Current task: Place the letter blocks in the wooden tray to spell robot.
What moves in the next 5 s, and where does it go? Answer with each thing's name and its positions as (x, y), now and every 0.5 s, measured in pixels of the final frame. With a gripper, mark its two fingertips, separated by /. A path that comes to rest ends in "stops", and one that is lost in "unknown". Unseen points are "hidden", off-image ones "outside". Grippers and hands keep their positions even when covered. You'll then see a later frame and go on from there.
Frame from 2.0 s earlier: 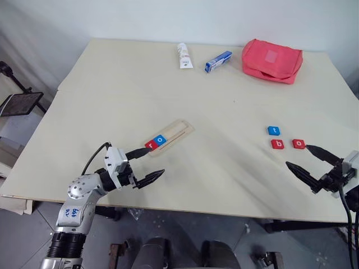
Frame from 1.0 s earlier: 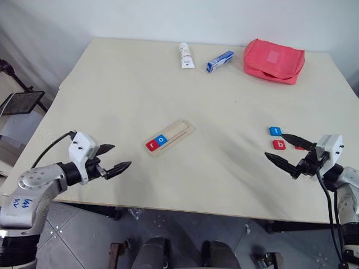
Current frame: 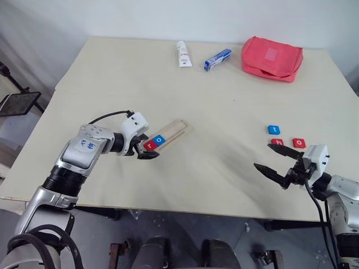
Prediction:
wooden tray: (169, 137) (171, 138) (182, 144) (215, 152) (223, 164) stops
red letter r block: (151, 146) (153, 145) (163, 150) (193, 152) (201, 161) stops
blue letter o block: (159, 140) (162, 140) (174, 146) (205, 151) (213, 162) stops
left gripper: (149, 138)/(160, 154) (151, 138)/(161, 154) (163, 142)/(169, 160) (195, 143)/(196, 164) (203, 152)/(203, 173) (204, 153)/(204, 175) (180, 132)/(184, 158) (174, 138)/(177, 166) (174, 148)/(175, 176) (176, 152)/(176, 181) (177, 155)/(178, 184)
right gripper: (267, 145)/(254, 163) (269, 145)/(255, 164) (270, 139)/(255, 158) (279, 146)/(261, 164) (293, 155)/(274, 174) (294, 160)/(278, 180) (314, 152)/(292, 164) (323, 153)/(299, 161) (328, 154)/(304, 161) (316, 147)/(292, 154) (297, 140)/(275, 148)

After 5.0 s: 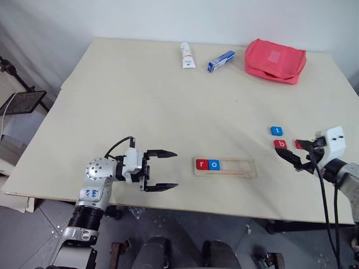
red letter b block: (280, 144) (278, 144) (278, 145) (285, 168) (277, 169) (277, 170) (278, 170) (277, 171) (273, 158) (238, 160) (233, 162)
left gripper: (177, 155)/(178, 184) (176, 157)/(178, 186) (172, 157)/(175, 187) (168, 147)/(170, 176) (171, 149)/(172, 178) (171, 150)/(173, 180) (172, 152)/(173, 182) (169, 155)/(172, 184) (172, 150)/(174, 179) (174, 152)/(176, 180) (174, 153)/(176, 181)
right gripper: (297, 140)/(275, 148) (289, 140)/(271, 145) (283, 142)/(269, 143) (291, 166)/(277, 165) (283, 168)/(265, 166) (282, 162)/(270, 173) (280, 156)/(275, 180) (277, 165)/(276, 177) (274, 152)/(271, 164) (238, 154)/(238, 166) (232, 153)/(232, 170)

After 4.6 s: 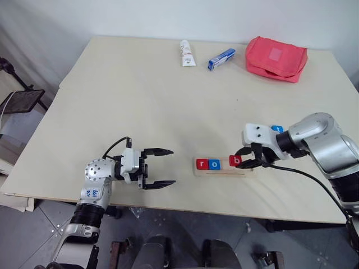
red letter b block: (236, 161) (232, 162) (228, 164) (226, 165) stops
red letter o block: hidden hidden hidden hidden (300, 143) (300, 143) (300, 143) (300, 143) (300, 143) (298, 143) (290, 149)
right gripper: (235, 154)/(235, 167) (231, 153)/(232, 170) (227, 152)/(228, 174) (242, 151)/(240, 175) (309, 154)/(293, 171) (339, 156)/(317, 169) (338, 155)/(316, 167) (325, 147)/(303, 154) (310, 141)/(290, 142) (305, 142)/(290, 143) (296, 149)/(282, 150)

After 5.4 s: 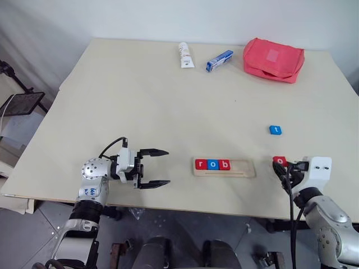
red letter o block: (280, 161) (276, 165) (276, 165) (274, 164) (273, 164) (259, 157) (236, 165) stops
left gripper: (169, 153)/(171, 181) (170, 154)/(171, 182) (171, 154)/(171, 182) (169, 159)/(170, 188) (168, 162)/(169, 191) (169, 157)/(170, 186) (173, 155)/(173, 184) (172, 157)/(173, 186) (173, 156)/(173, 186) (174, 156)/(174, 184) (174, 155)/(175, 183)
right gripper: (287, 162)/(273, 161) (287, 165)/(263, 166) (286, 156)/(274, 177) (270, 155)/(273, 179) (271, 158)/(273, 171) (257, 152)/(259, 164) (234, 159)/(235, 171) (233, 153)/(234, 170) (229, 150)/(232, 174) (262, 142)/(255, 161) (299, 136)/(283, 150)

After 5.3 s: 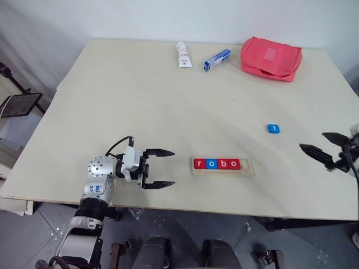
blue letter t block: (274, 129) (273, 128) (272, 128) (272, 130) (275, 152) (275, 156) (276, 160) (277, 163) (277, 163) (271, 162) (260, 160)
left gripper: (175, 154)/(175, 182) (173, 156)/(174, 184) (171, 156)/(173, 185) (172, 157)/(174, 186) (172, 158)/(172, 186) (171, 157)/(171, 186) (170, 156)/(169, 185) (168, 156)/(167, 185) (165, 157)/(164, 187) stops
right gripper: (321, 133)/(300, 144) (295, 127)/(274, 133) (279, 125)/(261, 127) (278, 128)/(264, 129) (281, 150)/(266, 150) (282, 151)/(267, 158) (283, 152)/(269, 166) (282, 153)/(270, 173) (278, 156)/(271, 171) (272, 156)/(268, 167) (260, 154)/(258, 167)

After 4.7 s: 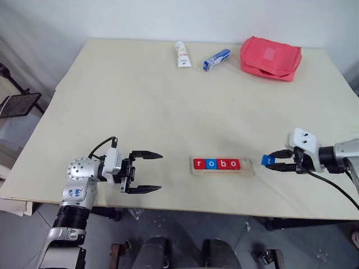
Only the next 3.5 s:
blue letter t block: (268, 161) (257, 161) (248, 163) (246, 164) stops
left gripper: (163, 157)/(162, 187) (164, 157)/(163, 187) (165, 157)/(165, 187) (167, 157)/(167, 187) (168, 157)/(168, 187) (168, 157)/(168, 187) (162, 150)/(165, 179) (150, 142)/(155, 170)
right gripper: (268, 155)/(265, 166) (256, 155)/(255, 169) (246, 157)/(248, 174) (239, 150)/(242, 174) (256, 162)/(256, 164) (249, 164)/(249, 166) (267, 155)/(265, 169) (294, 155)/(289, 179)

